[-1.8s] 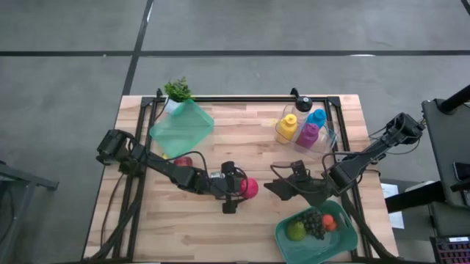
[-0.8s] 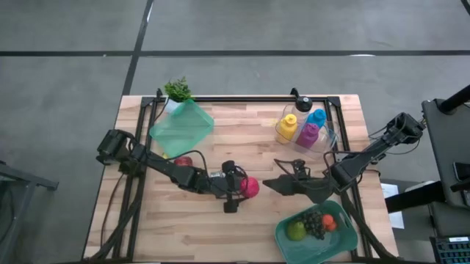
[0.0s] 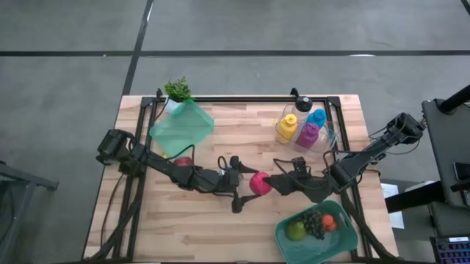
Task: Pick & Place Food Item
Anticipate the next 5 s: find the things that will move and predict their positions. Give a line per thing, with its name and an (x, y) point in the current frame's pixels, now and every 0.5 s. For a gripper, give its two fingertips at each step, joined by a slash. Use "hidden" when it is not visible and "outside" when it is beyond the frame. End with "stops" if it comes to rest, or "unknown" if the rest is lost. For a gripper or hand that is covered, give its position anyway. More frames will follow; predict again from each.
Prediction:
robot's right gripper: (263, 179)/(271, 176) (255, 183)/(262, 180) (254, 182)/(261, 179) stops

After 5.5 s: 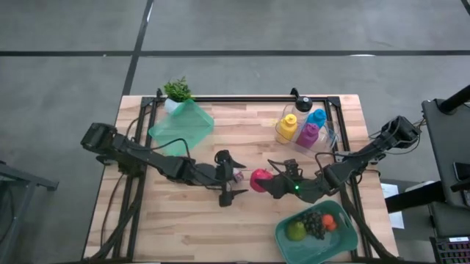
pink pomegranate: (261, 180) (267, 194) (282, 206) (297, 216) (310, 227) (315, 234) (314, 235) (314, 234) (314, 236) (314, 238) (313, 243)
robot's right gripper: (255, 180)/(262, 177) (260, 195)/(263, 189) (280, 210)/(276, 203) (296, 221)/(297, 209) (299, 236)/(308, 222) (308, 241)/(323, 230) (309, 245)/(324, 233) (309, 245)/(324, 233) (307, 244)/(322, 233) (301, 246)/(318, 238) (304, 253)/(321, 246)

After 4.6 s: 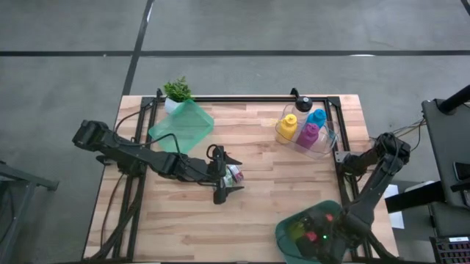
pink pomegranate: (314, 238) (312, 245) (311, 249) (311, 249) (311, 249) (309, 247) (308, 247) (308, 248) (304, 247) stops
robot's right gripper: (303, 247)/(320, 239) (304, 254)/(321, 246) (303, 257)/(319, 248) (302, 258)/(319, 249) (302, 256)/(318, 248) (301, 251)/(318, 244) (298, 247)/(315, 241) (296, 248)/(315, 242) (297, 249)/(315, 243) (297, 255)/(315, 249) (298, 250)/(316, 242)

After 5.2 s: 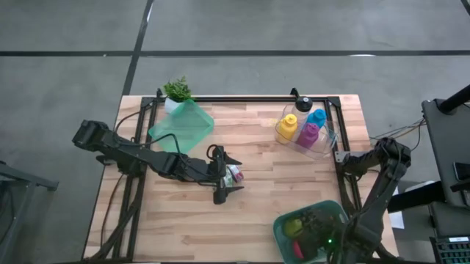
robot's left gripper: (242, 164)/(244, 187) (242, 164)/(244, 187) (242, 164)/(244, 187) (242, 164)/(244, 187) (242, 164)/(244, 187) (242, 164)/(244, 187) (242, 164)/(244, 187) (242, 164)/(244, 187) (242, 164)/(244, 187) (240, 165)/(242, 187) (204, 167)/(207, 188)
robot's right gripper: (298, 244)/(316, 237) (290, 223)/(305, 217) (287, 208)/(302, 199) (287, 204)/(301, 195) (293, 195)/(300, 190) (298, 171)/(303, 166) (297, 166)/(300, 160) stops

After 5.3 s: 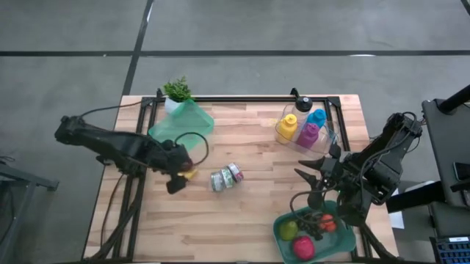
dark red apple: (184, 164) (184, 164) (184, 164) (184, 163) (184, 163) (184, 162) (183, 161) hidden hidden hidden (217, 194)
robot's left gripper: (182, 160)/(189, 179) (172, 143)/(181, 162) (178, 156)/(182, 175) (184, 157)/(187, 175) (185, 153)/(189, 170) (184, 153)/(188, 169) (184, 154)/(188, 166) (185, 158)/(189, 166) (190, 156)/(194, 164) (211, 152)/(214, 161) (219, 188)/(219, 201)

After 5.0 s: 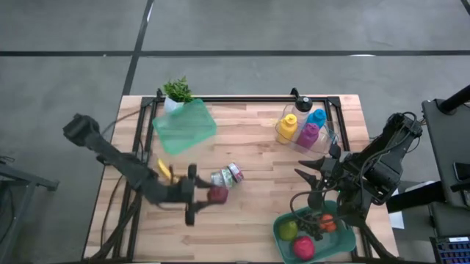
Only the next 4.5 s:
dark red apple: (217, 194) (249, 214) (276, 225) (286, 228) (285, 229) (288, 245) (291, 251) (288, 250) stops
robot's left gripper: (219, 188)/(219, 201) (249, 208)/(251, 222) (280, 220)/(282, 235) (288, 223)/(290, 237) (286, 222)/(288, 235) (288, 219)/(289, 239) (285, 206)/(287, 229) (223, 177)/(230, 197) (188, 168)/(196, 185) (176, 169)/(185, 182)

